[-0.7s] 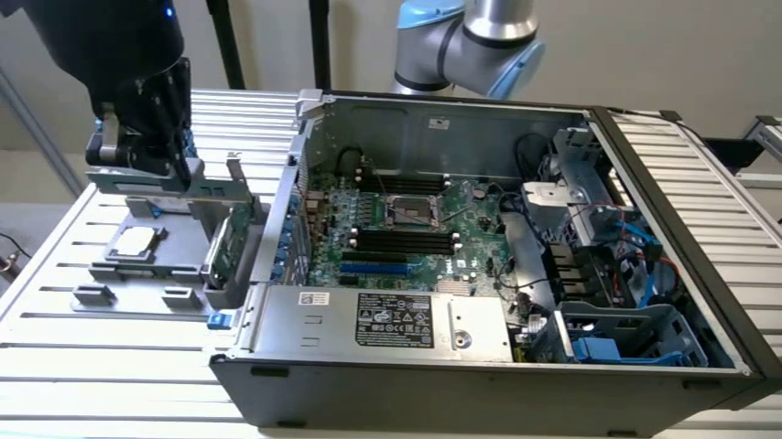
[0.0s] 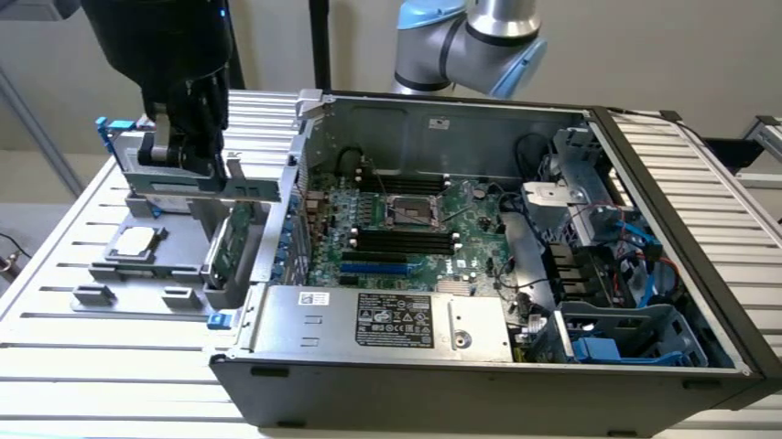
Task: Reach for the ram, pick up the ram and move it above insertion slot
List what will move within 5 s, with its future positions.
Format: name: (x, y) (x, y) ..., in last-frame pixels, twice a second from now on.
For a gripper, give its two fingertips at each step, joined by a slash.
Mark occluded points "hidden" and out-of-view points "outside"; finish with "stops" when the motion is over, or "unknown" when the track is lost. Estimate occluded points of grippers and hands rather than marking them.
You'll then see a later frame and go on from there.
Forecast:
green RAM stick: (203, 187) (227, 187) (252, 188) (279, 188) (306, 189) (331, 188) (351, 183) (369, 176) (384, 167) (392, 157) (397, 151)
gripper: (228, 183)/(227, 185) (253, 184)/(253, 186) (280, 184)/(279, 187) (305, 185)/(305, 187) (330, 186)/(330, 188) (355, 185)/(355, 187) (379, 182)/(379, 184) (396, 175)/(396, 177) (407, 165)/(408, 167) (413, 154)/(413, 156) (417, 147)/(417, 149)

